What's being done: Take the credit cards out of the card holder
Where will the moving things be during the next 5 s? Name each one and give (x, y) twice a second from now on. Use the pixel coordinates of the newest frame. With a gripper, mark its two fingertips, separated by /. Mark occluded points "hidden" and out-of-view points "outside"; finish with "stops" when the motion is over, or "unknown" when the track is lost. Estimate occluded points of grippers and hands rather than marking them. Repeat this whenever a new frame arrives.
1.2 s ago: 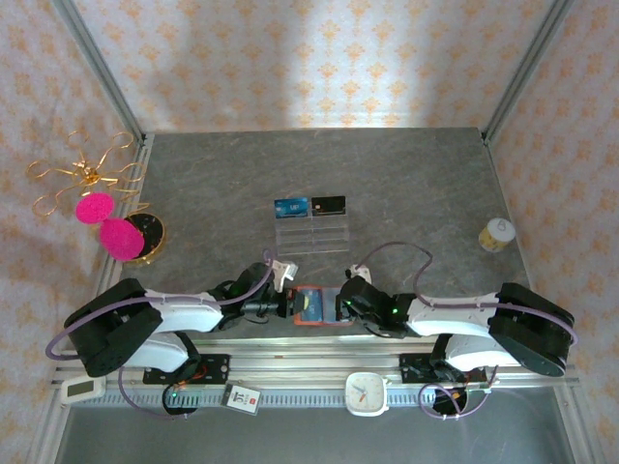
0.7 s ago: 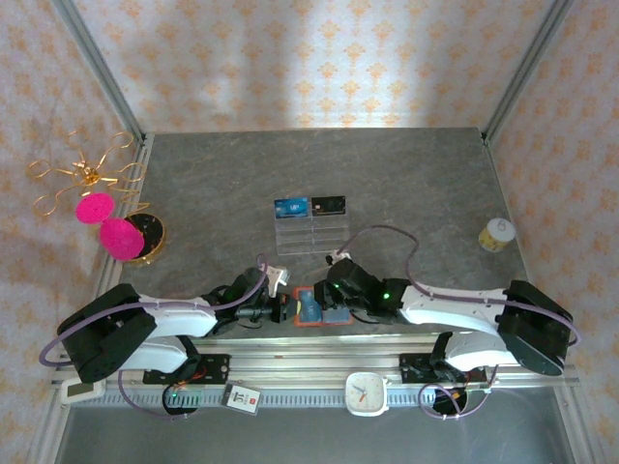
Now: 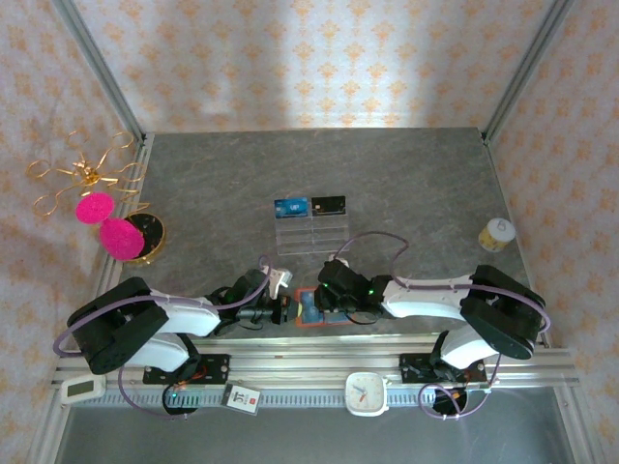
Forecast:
orange card holder: (324, 306) (324, 306) (331, 306) (331, 308) stops
blue credit card: (311, 307) (311, 307) (319, 306) (320, 308) (324, 309) (327, 315) (328, 313) (330, 313) (333, 313) (333, 268) (324, 230)
robot's left gripper: (301, 308)/(301, 308) (302, 309)/(302, 309) (303, 308)/(303, 308) (309, 299)/(309, 299) (308, 304)/(308, 304) (317, 300)/(317, 300) (312, 307)/(312, 307) (321, 307)/(321, 307) (323, 310)/(323, 310) (319, 304)/(320, 305) (273, 255)/(296, 261)
robot's right gripper: (318, 298)/(322, 298) (318, 299)/(321, 299) (329, 298)/(329, 298) (329, 300)/(329, 300) (334, 300)/(334, 300) (330, 305)/(330, 305) (337, 303)/(337, 303) (340, 305)/(340, 305) (336, 306)/(339, 306) (346, 279)/(346, 279) (319, 210)/(319, 210)

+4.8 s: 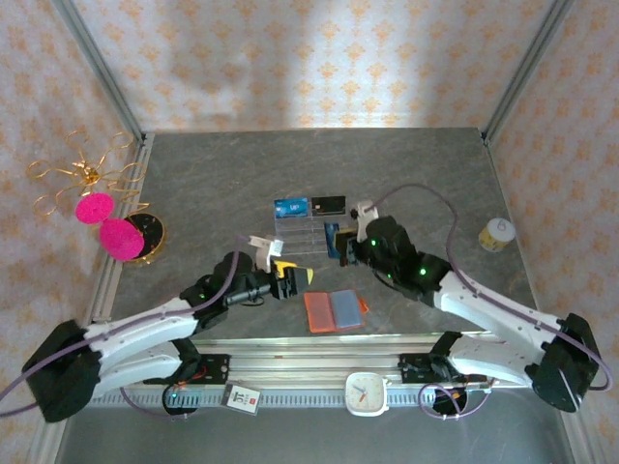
blue credit card: (334, 241) (310, 214) (291, 194) (291, 204) stops
robot's left gripper: (297, 266)/(311, 271) (251, 245)/(279, 250) (229, 237)/(262, 240) (227, 237)/(261, 239) (224, 236)/(259, 237) (218, 228)/(253, 227) (185, 204)/(220, 195) (174, 220)/(208, 212) (165, 223)/(199, 212) (167, 217)/(201, 207) (168, 217)/(201, 207)
robot's right gripper: (337, 235)/(337, 235) (293, 199)/(293, 199) (287, 191)/(287, 191) (290, 200)/(290, 200) (289, 200)/(290, 195) (283, 196)/(288, 183) (325, 188)/(356, 180) (384, 176)/(421, 185) (446, 209)/(479, 228) (427, 217)/(459, 229) (430, 212)/(462, 225)

